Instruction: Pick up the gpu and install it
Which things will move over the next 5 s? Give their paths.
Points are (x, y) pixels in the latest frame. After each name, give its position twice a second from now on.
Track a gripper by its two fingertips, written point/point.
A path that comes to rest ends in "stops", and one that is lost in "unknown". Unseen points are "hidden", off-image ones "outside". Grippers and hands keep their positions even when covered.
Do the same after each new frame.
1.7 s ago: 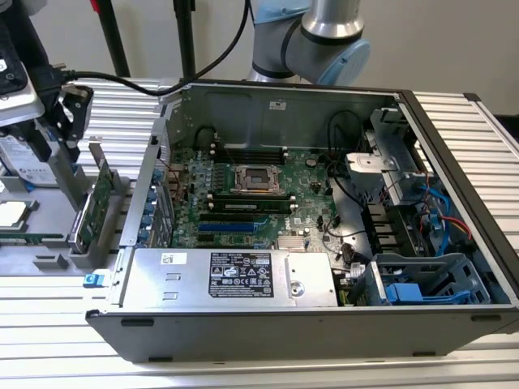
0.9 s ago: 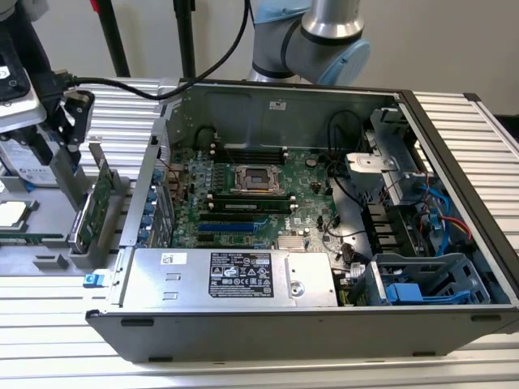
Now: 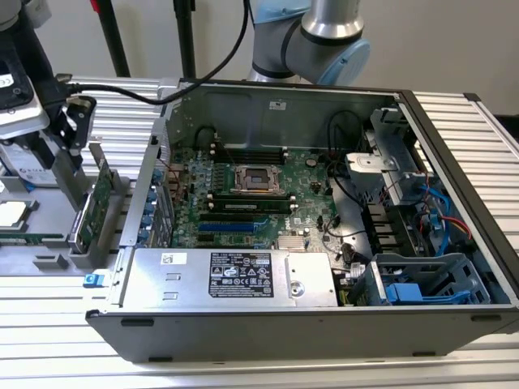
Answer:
gripper: (102, 180)/(33, 180) (102, 182)/(35, 182) (103, 184)/(36, 184) (104, 185)/(37, 186) (104, 187)/(38, 187) (105, 189)/(39, 189) (106, 191)/(40, 191) (106, 192)/(41, 193) (107, 194)/(42, 195) (108, 197)/(43, 197) (108, 199)/(44, 199)

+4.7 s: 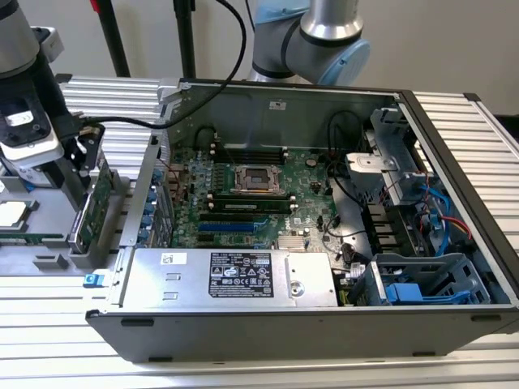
gripper: (108, 197)/(44, 198) (108, 200)/(44, 200) (108, 202)/(45, 202) (109, 204)/(45, 204) (109, 205)/(46, 206) (109, 207)/(47, 208) (110, 209)/(48, 209) (110, 210)/(48, 211) (111, 213)/(50, 213) (112, 214)/(50, 215) (112, 216)/(51, 218)

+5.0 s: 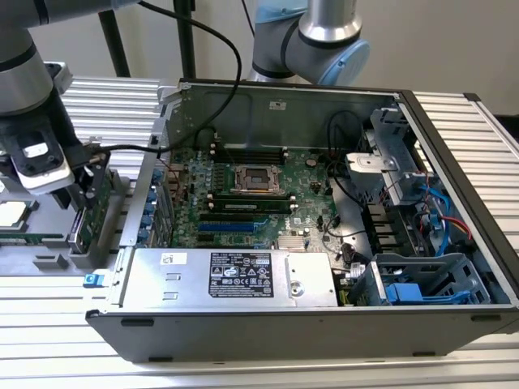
gripper: (112, 216)/(51, 218) (113, 217)/(52, 219) (113, 218)/(52, 221) (114, 220)/(53, 222) (114, 221)/(54, 223) (115, 222)/(55, 224) (115, 224)/(56, 226) stops

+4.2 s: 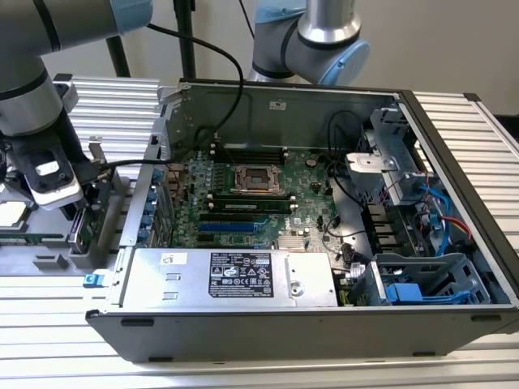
gripper: (116, 226)/(57, 228) (116, 227)/(57, 229) (116, 227)/(57, 229) (116, 227)/(57, 229) (90, 232)/(90, 232) stops

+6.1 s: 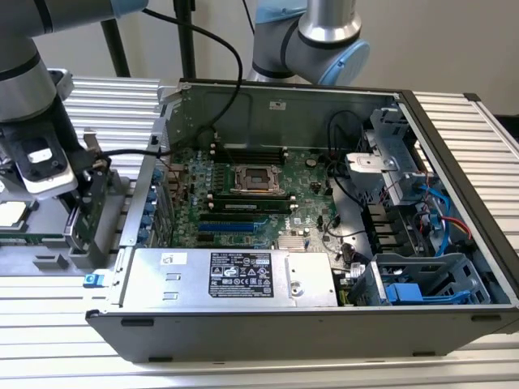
green graphics card: (88, 201) (87, 200) (86, 199) (85, 197) (84, 196) (84, 195) (84, 195) (84, 194) (83, 193) stops
gripper: (86, 226)/(86, 226) (85, 224)/(85, 224) (85, 223)/(85, 223) (84, 221)/(84, 221) (83, 220)/(83, 220) (83, 220)/(83, 220) (83, 219)/(83, 219) (82, 219)/(82, 219) (82, 217)/(82, 217) stops

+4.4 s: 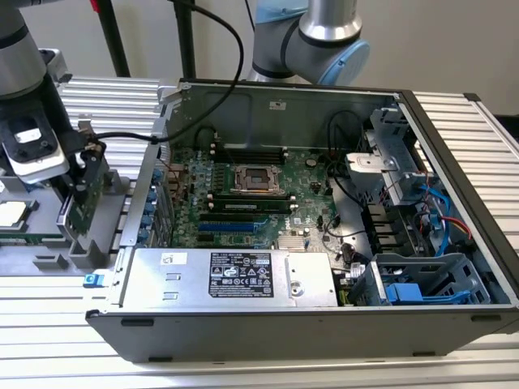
green graphics card: (82, 191) (81, 190) (80, 188) (79, 186) (78, 185) (77, 183) (76, 182) (76, 180) (75, 179) stops
gripper: (81, 216)/(81, 216) (80, 215)/(80, 215) (80, 213)/(80, 213) (79, 212)/(79, 212) (78, 210)/(78, 210) (77, 209)/(77, 209) (77, 208)/(77, 208) (76, 206)/(76, 206) (75, 205)/(75, 205) stops

